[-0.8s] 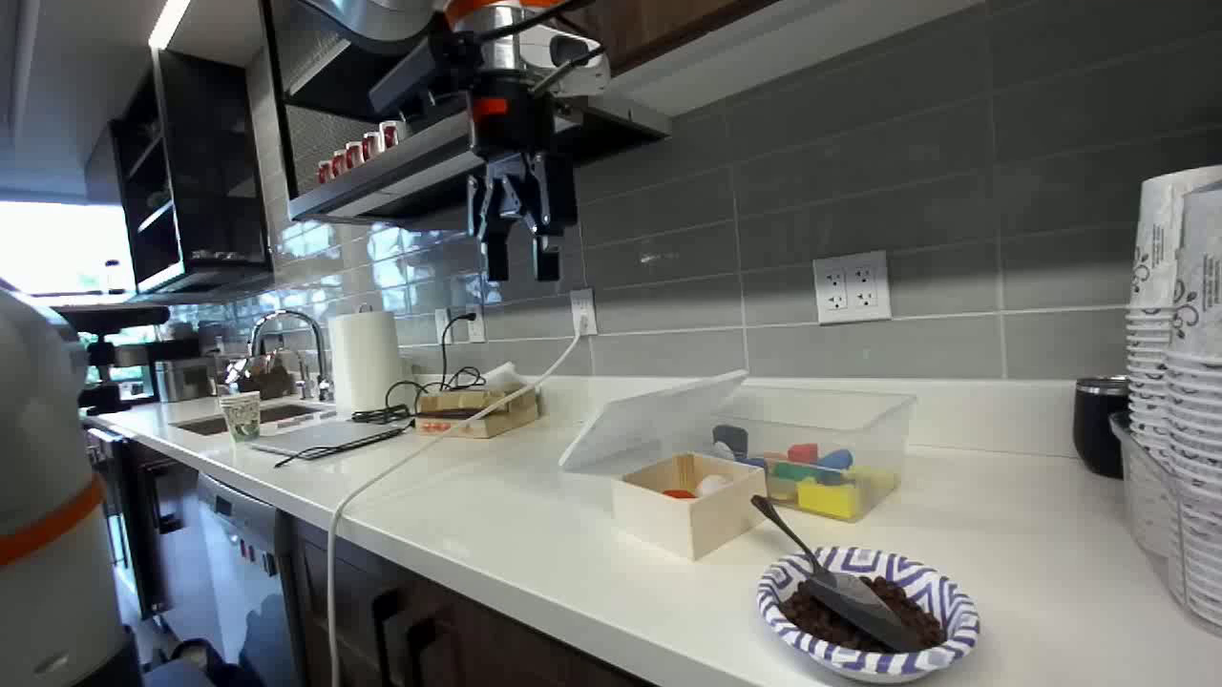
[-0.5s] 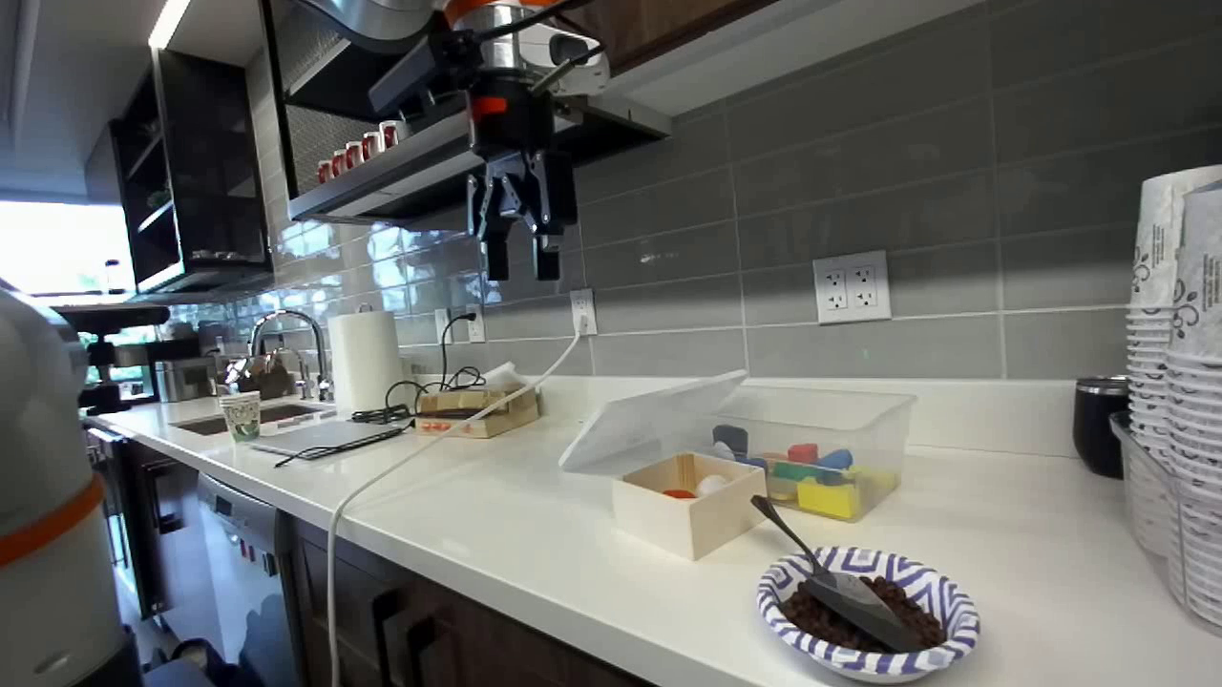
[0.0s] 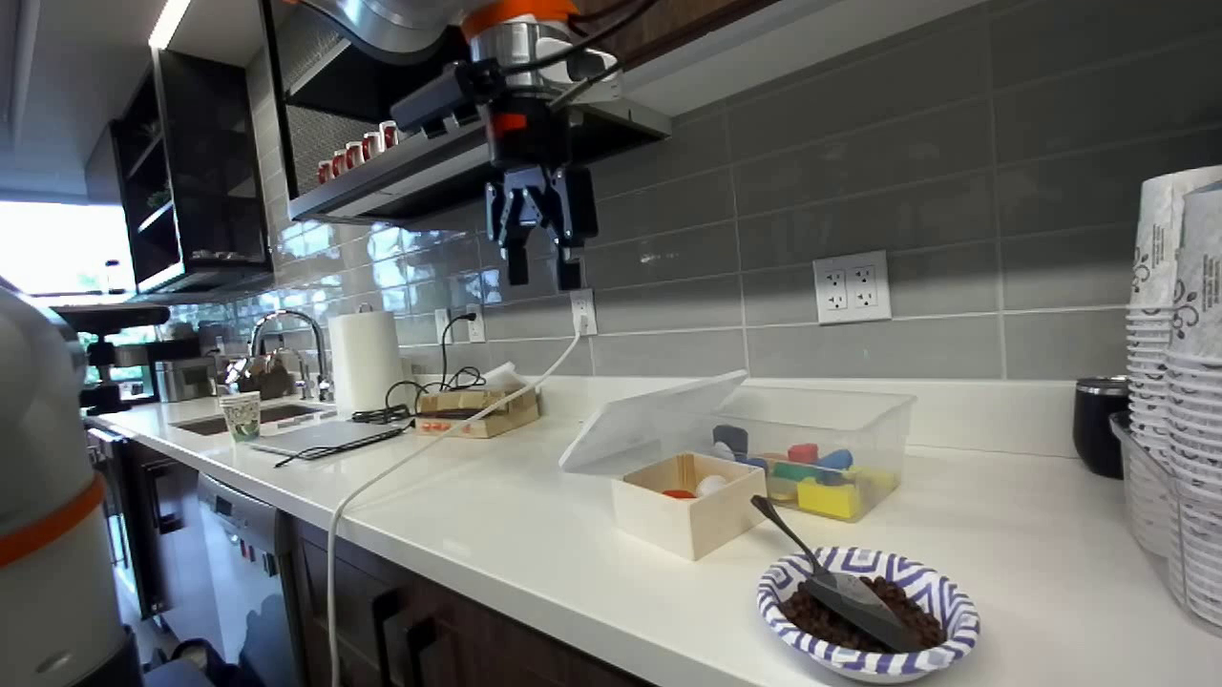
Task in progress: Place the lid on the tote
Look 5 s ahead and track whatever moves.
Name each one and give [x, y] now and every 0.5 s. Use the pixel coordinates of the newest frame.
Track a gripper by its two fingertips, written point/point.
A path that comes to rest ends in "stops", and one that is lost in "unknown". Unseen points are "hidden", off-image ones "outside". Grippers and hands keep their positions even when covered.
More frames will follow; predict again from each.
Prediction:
translucent plastic lid: [649, 422] [649, 422] [649, 422] [649, 422] [649, 422] [649, 422] [649, 422] [649, 419] [649, 415] [647, 407] [647, 378]
gripper: [570, 291]/[522, 287] [619, 333]/[570, 317] [638, 366]/[593, 344] [652, 387]/[610, 361] [655, 408]/[615, 380] [650, 421]/[613, 387] [641, 432]/[607, 397] [630, 425]/[615, 409] [625, 418]/[622, 414] [617, 409]/[614, 405] [608, 389]/[606, 385]

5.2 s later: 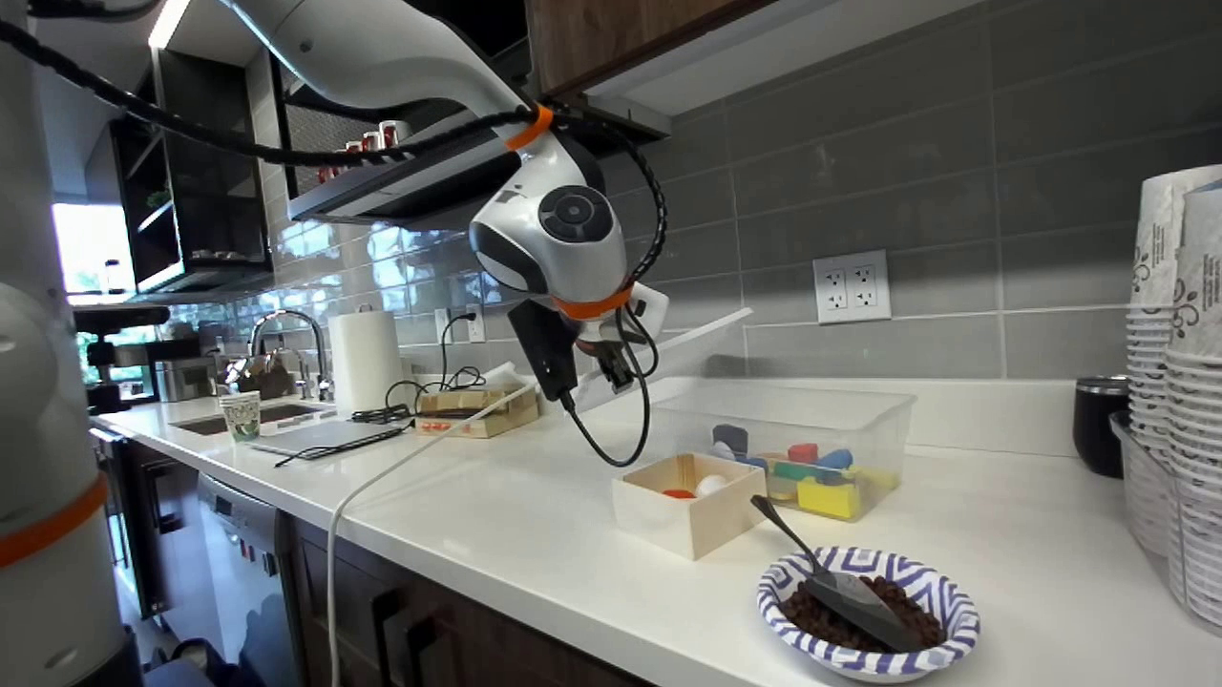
translucent plastic lid: [653, 363] [681, 347] [703, 345] [744, 347] [789, 352] [790, 373] [786, 383] [782, 396] stops
gripper: [610, 379]/[607, 375] [623, 361]/[622, 357] [631, 359]/[630, 354] [655, 357]/[656, 352] [699, 358]/[699, 352] [680, 378]/[681, 372] [677, 379]/[677, 373] [669, 397]/[673, 360] [654, 418]/[661, 357] [643, 414]/[651, 353] [629, 393]/[635, 334]

